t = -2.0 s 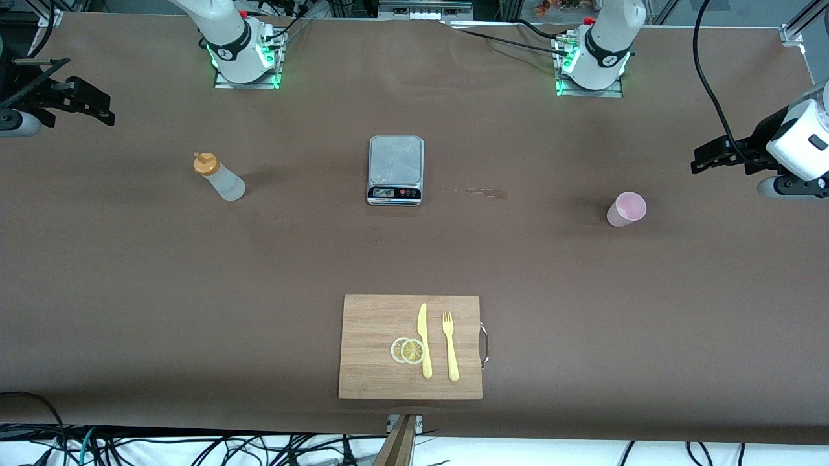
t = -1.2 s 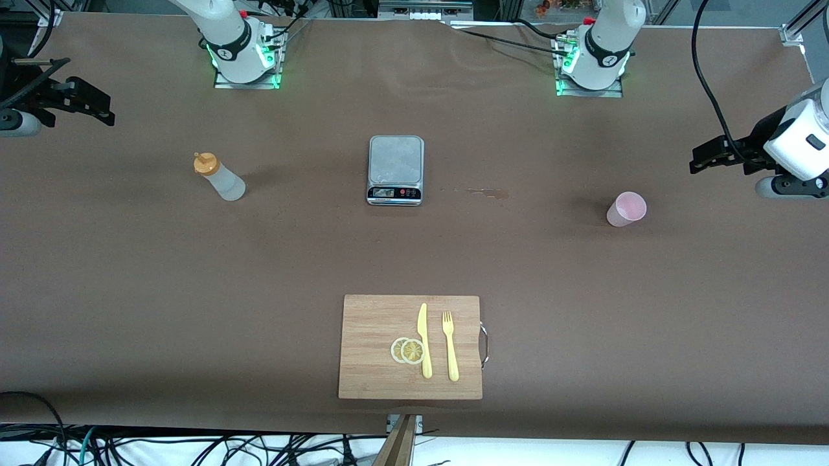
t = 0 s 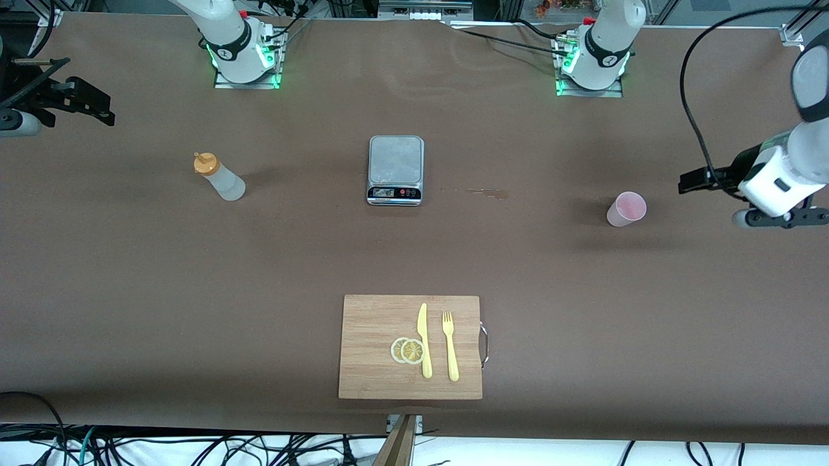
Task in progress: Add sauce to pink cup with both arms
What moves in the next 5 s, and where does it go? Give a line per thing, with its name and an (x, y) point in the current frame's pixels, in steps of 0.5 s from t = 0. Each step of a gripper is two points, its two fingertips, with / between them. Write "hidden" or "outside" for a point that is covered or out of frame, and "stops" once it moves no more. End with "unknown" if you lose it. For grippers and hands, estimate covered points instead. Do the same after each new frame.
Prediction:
pink cup: (626, 208) (626, 208) (626, 208) (626, 208) (626, 208) (626, 208) (626, 208) (626, 208) (622, 217) (531, 214) (438, 179)
robot's left gripper: (680, 190)/(725, 189) (662, 210)/(702, 213) (641, 209)/(677, 211) (634, 208)/(668, 211) (637, 208)/(666, 212) (639, 209)/(661, 212) (637, 211)/(654, 213) (636, 212)/(646, 213) (638, 217)/(639, 218) (548, 215)/(549, 215) (450, 175)/(451, 175)
robot's right gripper: (55, 122)/(110, 121) (55, 122)/(110, 121) (55, 122)/(110, 121) (74, 135)/(126, 133) (107, 125)/(159, 114) (116, 124)/(161, 98) (112, 150)/(135, 111) (137, 161)/(145, 120) (152, 171)/(153, 130) (158, 178)/(157, 139) (178, 187)/(173, 151)

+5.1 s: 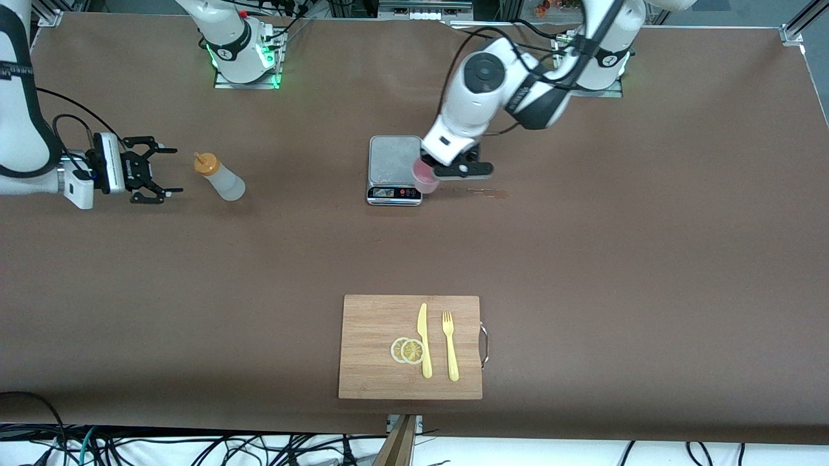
pink cup: (426, 175) (396, 157) stops
sauce bottle with orange cap: (222, 177) (222, 177) (222, 177) (224, 177) (224, 179) (219, 181) (232, 178) (271, 168) (303, 153) (330, 135) (344, 129)
robot's left gripper: (441, 171)/(442, 171) (410, 154)/(411, 154) (408, 150)/(409, 150) (389, 153)/(413, 152) (437, 152)/(480, 149) (600, 175)/(646, 175) (679, 174)/(725, 175) (686, 166)/(734, 170) (674, 165)/(722, 170) stops
robot's right gripper: (181, 189)/(176, 153) (210, 195)/(203, 164) (229, 194)/(223, 164) (238, 189)/(231, 159) (243, 178)/(240, 165) (236, 186)/(234, 178) (254, 182)/(253, 173) (293, 173)/(293, 165) (322, 161)/(323, 152) (344, 147)/(346, 139) (351, 144)/(353, 136)

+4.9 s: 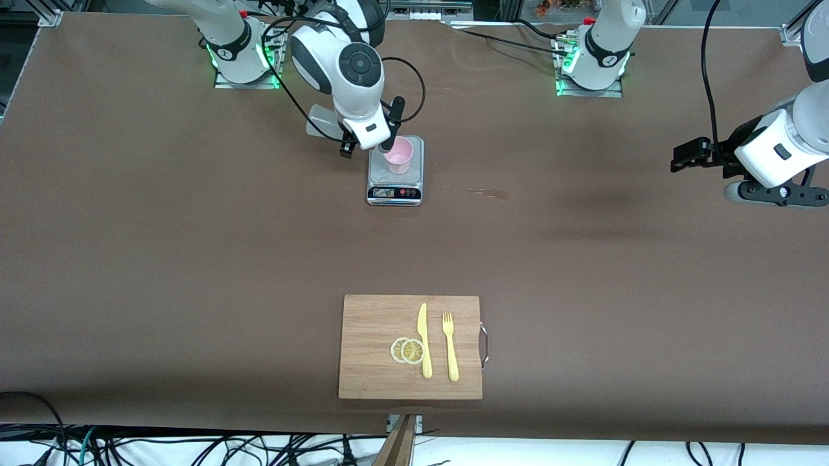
sauce bottle with orange cap: (343, 129) (346, 128) (340, 128) (325, 129) (267, 138) (223, 166) (200, 193) (196, 198) (205, 196) (216, 194) (229, 196)
robot's right gripper: (351, 143)/(353, 136) (348, 142)/(350, 135) (349, 141)/(351, 134) (336, 146)/(339, 138) (282, 148)/(283, 138) (245, 173)/(243, 164) (221, 196)/(218, 189) (215, 190)/(212, 184) (222, 186)/(219, 181) (232, 185)/(230, 179) (246, 185)/(243, 179)

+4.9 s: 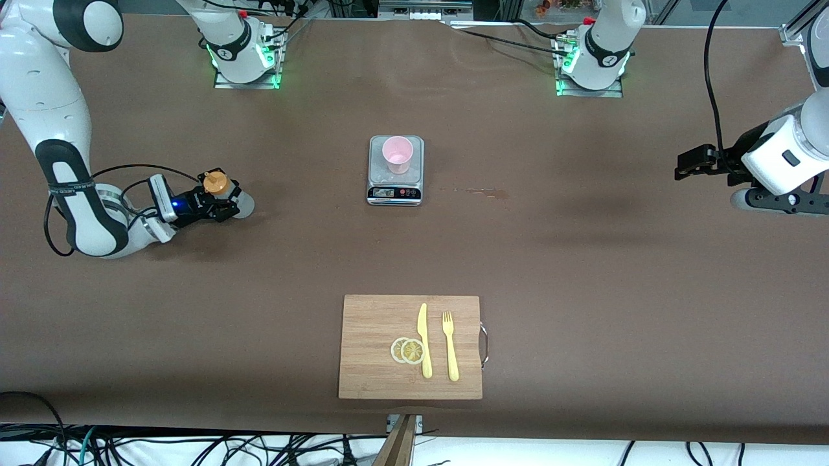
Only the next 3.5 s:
robot's right gripper: (246, 185)/(243, 179) (239, 200)/(230, 178) (196, 199)/(181, 168) (136, 179)/(126, 136) (109, 136)/(130, 95) (97, 131)/(142, 108) (83, 132)/(135, 117) (86, 118)/(140, 110)

